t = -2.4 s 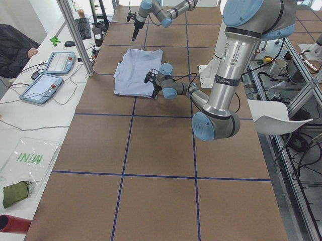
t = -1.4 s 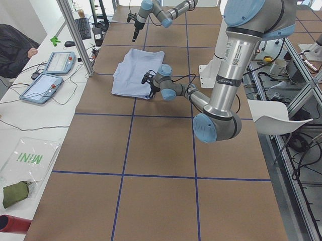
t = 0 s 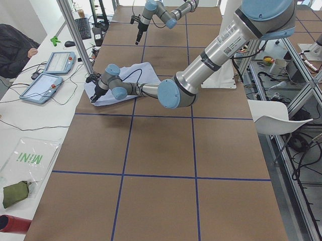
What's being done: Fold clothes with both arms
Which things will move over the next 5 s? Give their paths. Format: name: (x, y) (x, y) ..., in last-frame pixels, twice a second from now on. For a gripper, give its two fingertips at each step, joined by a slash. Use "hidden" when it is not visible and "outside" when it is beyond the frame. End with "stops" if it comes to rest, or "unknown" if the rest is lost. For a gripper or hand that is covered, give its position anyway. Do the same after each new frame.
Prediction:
robot's left gripper: (93, 103)/(93, 103) (90, 105)/(92, 104) (93, 107)/(101, 101) (94, 107)/(102, 100) (94, 107)/(103, 100) (95, 108)/(103, 101) (95, 108)/(103, 101) (95, 108)/(103, 100) (96, 108)/(104, 101) (96, 108)/(105, 101) (98, 107)/(107, 99)
robot's right gripper: (137, 45)/(138, 40) (139, 50)/(142, 45) (140, 59)/(145, 55) (141, 65)/(146, 61) (143, 69)/(148, 64) (143, 70)/(149, 65) (143, 71)/(148, 66) (142, 72)/(147, 67) (142, 72)/(147, 68) (143, 72)/(145, 70) (143, 70)/(143, 70)

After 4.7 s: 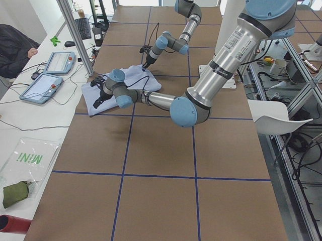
light blue shirt: (121, 89) (124, 88) (126, 86) (129, 85) (131, 84) (131, 84) (131, 84) (135, 83) (146, 77) (157, 72) (157, 73)
robot's left gripper: (96, 107)/(105, 100) (102, 105)/(110, 97) (129, 97)/(134, 86) (159, 92)/(159, 81) (166, 90)/(164, 82) (167, 92)/(166, 84) (168, 92)/(166, 84) (167, 86)/(167, 84) (171, 76)/(171, 75) (184, 65)/(184, 65) (187, 59)/(187, 59)
robot's right gripper: (143, 71)/(144, 71) (144, 69)/(144, 69) (151, 66)/(151, 66) (155, 65)/(155, 65) (155, 65)/(155, 65) (155, 65)/(155, 64) (155, 65)/(155, 64) (155, 64)/(155, 64) (166, 57)/(166, 57) (182, 49)/(182, 49) (184, 45)/(184, 45)

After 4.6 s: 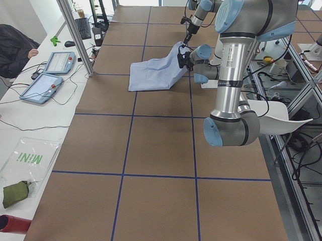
light blue shirt: (158, 72) (157, 73) (156, 74) (154, 74) (152, 74) (150, 73) stops
robot's left gripper: (185, 64)/(185, 64) (186, 59)/(186, 59) (172, 61)/(172, 60) (153, 65)/(153, 65) (140, 75)/(140, 75) (134, 78)/(134, 78) (132, 80)/(132, 77) (131, 83)/(134, 74) (138, 87)/(143, 78) (134, 108)/(144, 99) (131, 144)/(143, 132)
robot's right gripper: (183, 48)/(183, 48) (182, 46)/(182, 45) (169, 48)/(169, 48) (156, 52)/(156, 52) (146, 61)/(146, 60) (142, 61)/(142, 61) (139, 60)/(139, 59) (135, 55)/(138, 50) (139, 35)/(140, 29) (146, 11)/(144, 5) (161, 2)/outside

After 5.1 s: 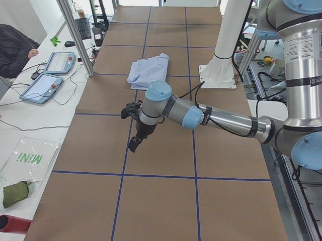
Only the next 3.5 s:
robot's left gripper: (133, 151)/(144, 139) (145, 165)/(153, 150) (150, 165)/(157, 149) (150, 168)/(157, 151) (156, 173)/(162, 156) (157, 174)/(163, 157) stops

